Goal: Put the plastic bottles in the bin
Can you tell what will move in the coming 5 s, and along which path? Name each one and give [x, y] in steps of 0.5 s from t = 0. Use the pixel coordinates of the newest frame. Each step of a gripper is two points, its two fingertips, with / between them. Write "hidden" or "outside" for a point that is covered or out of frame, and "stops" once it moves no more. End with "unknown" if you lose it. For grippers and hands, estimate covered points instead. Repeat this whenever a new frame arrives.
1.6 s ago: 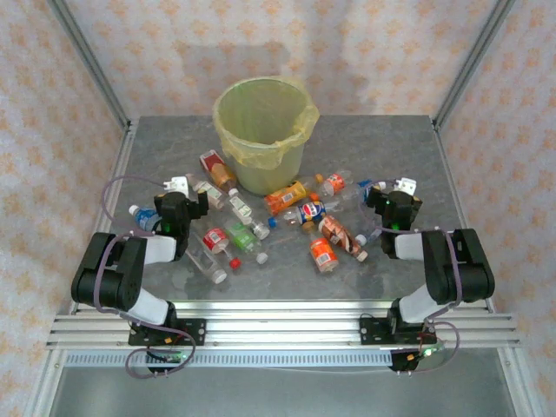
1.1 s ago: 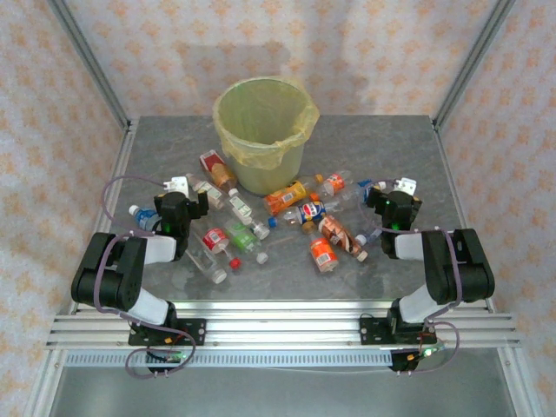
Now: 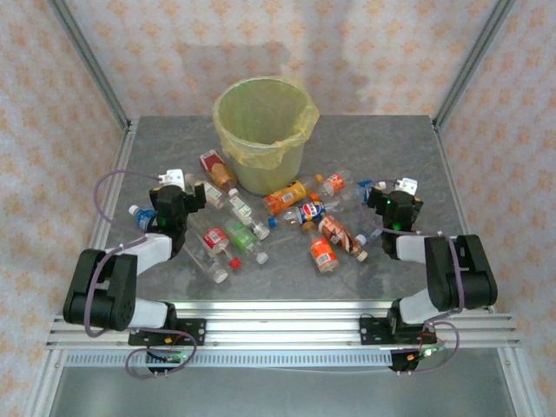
small blue-label water bottle: [149, 221] hidden hidden hidden hidden [149, 221] hidden [230, 76] [257, 76] [276, 89] [277, 111]
robot's left gripper: [164, 188]/[195, 184] [135, 177]/[170, 165] [117, 220]/[143, 194] [133, 236]/[154, 211] [143, 236]/[162, 213] [147, 227]/[158, 213] [151, 178]/[166, 164] [195, 111]/[215, 102] [253, 82]/[274, 80] [265, 95]/[284, 96] [260, 102]/[281, 104]
robot's right gripper: [380, 189]/[409, 197] [401, 175]/[432, 190] [406, 181]/[437, 198] [405, 184]/[436, 202] [403, 187]/[433, 204] [401, 186]/[432, 203] [402, 187]/[433, 205] [403, 186]/[433, 204] [401, 191]/[430, 211] [401, 197]/[431, 217] [384, 213]/[414, 231]

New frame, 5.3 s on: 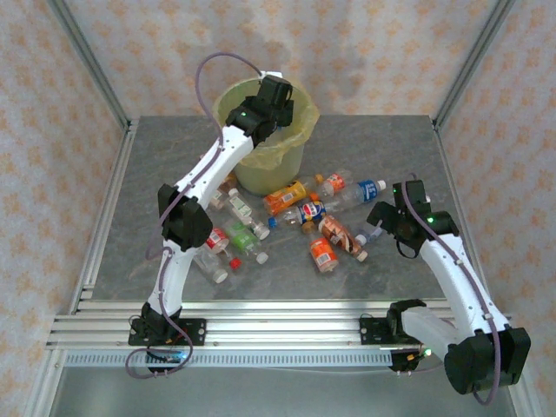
orange-label bottle with tan cap: [321, 248] [321, 248] [321, 248] [321, 248] [321, 248] [321, 248] [320, 249] [318, 249] [316, 249] [315, 230] [313, 185]
robot's left gripper: [256, 104]/[281, 106] [250, 102]/[282, 104] [226, 86]/[264, 84] [181, 125]/[220, 116] [158, 166]/[194, 151] [157, 172]/[193, 156] [155, 172]/[190, 156] [151, 173]/[186, 155] [145, 176]/[180, 157] stops
robot's right gripper: [378, 217]/[408, 234] [375, 218]/[405, 234] [363, 220]/[395, 231] [341, 227]/[375, 229] [325, 239]/[355, 235] [314, 247]/[338, 243] [306, 248]/[330, 243] [307, 253]/[330, 248] [306, 256]/[330, 250] [310, 255]/[326, 250] [313, 225]/[332, 221]

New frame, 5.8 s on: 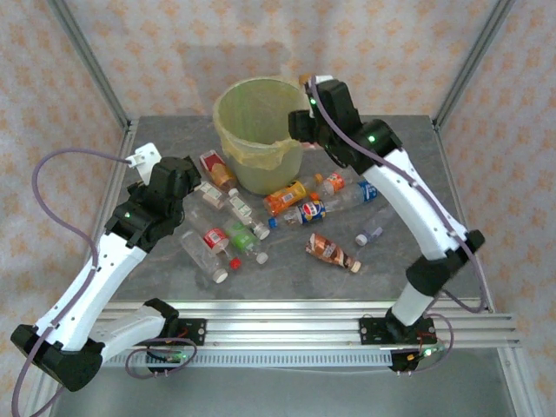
orange-label bottle with tan cap: [309, 113] [275, 85] [273, 127] hidden hidden hidden hidden hidden hidden hidden hidden
brown coffee bottle: [331, 253] [328, 262] [326, 274] [326, 280] [328, 277] [328, 268] [328, 256] [308, 199] [283, 137] [242, 54] [259, 73]
robot's left gripper: [146, 180]/[181, 162] [165, 182]/[199, 168] [180, 182]/[214, 173] [279, 247]/[297, 268] [304, 256]/[315, 286] [315, 244]/[324, 267] [314, 245]/[321, 263] [304, 206]/[318, 223] [254, 147]/[276, 156] [222, 78]/[245, 78] [247, 102]/[264, 101]
robot's right gripper: [296, 119]/[317, 117] [265, 92]/[283, 90] [253, 105]/[284, 100] [319, 74]/[360, 76] [373, 115]/[413, 125] [386, 126]/[427, 139] [394, 133]/[434, 147] [394, 147]/[433, 162] [391, 159]/[429, 174] [387, 169]/[423, 184] [386, 184]/[421, 199]

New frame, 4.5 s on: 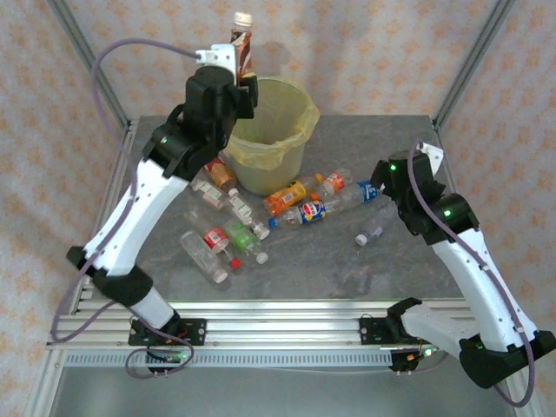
brown coffee bottle: [242, 54] [259, 73] [267, 99] hidden hidden hidden hidden hidden hidden hidden hidden
clear bluish bottle with white cap: [380, 222] [380, 222] [380, 222] [380, 222] [380, 222] [380, 222] [381, 222] [383, 221] [387, 205] [371, 153] [320, 95]
robot's left gripper: [222, 78]/[245, 78] [247, 101]/[264, 100] [249, 113]/[270, 112] [244, 114]/[275, 112] [216, 103]/[253, 97] [168, 142]/[204, 128] [157, 149]/[192, 132] [156, 149]/[191, 131] [155, 151]/[190, 133] [164, 153]/[199, 136] [168, 153]/[203, 137]
robot's right gripper: [387, 169]/[424, 184] [386, 184]/[421, 199] [381, 201]/[415, 213] [380, 209]/[411, 224] [378, 209]/[407, 226] [373, 214]/[399, 229] [373, 215]/[395, 229] [375, 216]/[390, 225] [384, 207]/[396, 215] [374, 143]/[386, 150] [311, 86]/[323, 90]

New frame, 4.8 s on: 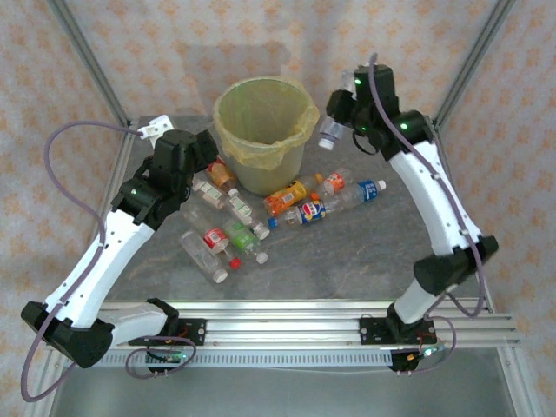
clear bluish bottle with white cap: [339, 109] [296, 87] [275, 108] [274, 116] [276, 122] hidden [283, 139] stops
robot's left gripper: [166, 153]/[201, 137] [171, 154]/[206, 138] [174, 154]/[209, 139] [176, 154]/[210, 140] [176, 154]/[210, 140] [176, 154]/[210, 140] [174, 154]/[209, 140] [168, 154]/[203, 137] [165, 154]/[200, 137] [149, 167]/[184, 149] [148, 180]/[183, 162]
robot's right gripper: [335, 102]/[347, 107] [289, 76]/[301, 79] [268, 101]/[281, 102] [267, 112]/[279, 113] [265, 122]/[284, 121] [263, 120]/[287, 119] [260, 112]/[286, 111] [259, 100]/[288, 99] [263, 78]/[295, 78] [293, 74]/[331, 77] [341, 133]/[379, 140]

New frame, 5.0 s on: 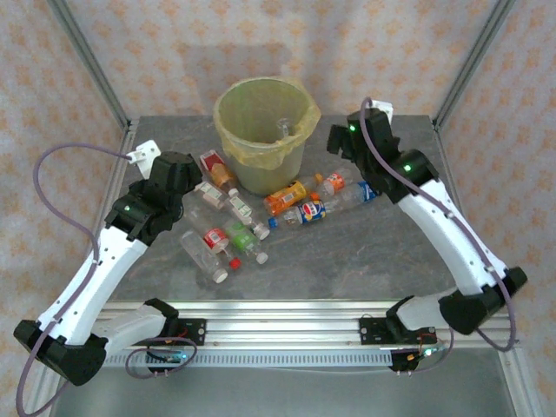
clear unlabelled bottle: [202, 255] [202, 255] [202, 255] [202, 255] [202, 255] [201, 256] [201, 256] [200, 253] [193, 233] [182, 195] [186, 140]
robot's left gripper: [148, 180]/[183, 162] [156, 190]/[190, 172] [161, 219]/[194, 203] [171, 233]/[202, 218] [176, 256]/[205, 239] [183, 258]/[205, 244] [186, 259]/[206, 246] [190, 254]/[204, 245] [176, 232]/[190, 222] [157, 198]/[173, 187] [170, 132]/[188, 123]
robot's right gripper: [340, 133]/[378, 140] [365, 170]/[400, 182] [370, 180]/[405, 194] [369, 182]/[403, 196] stops

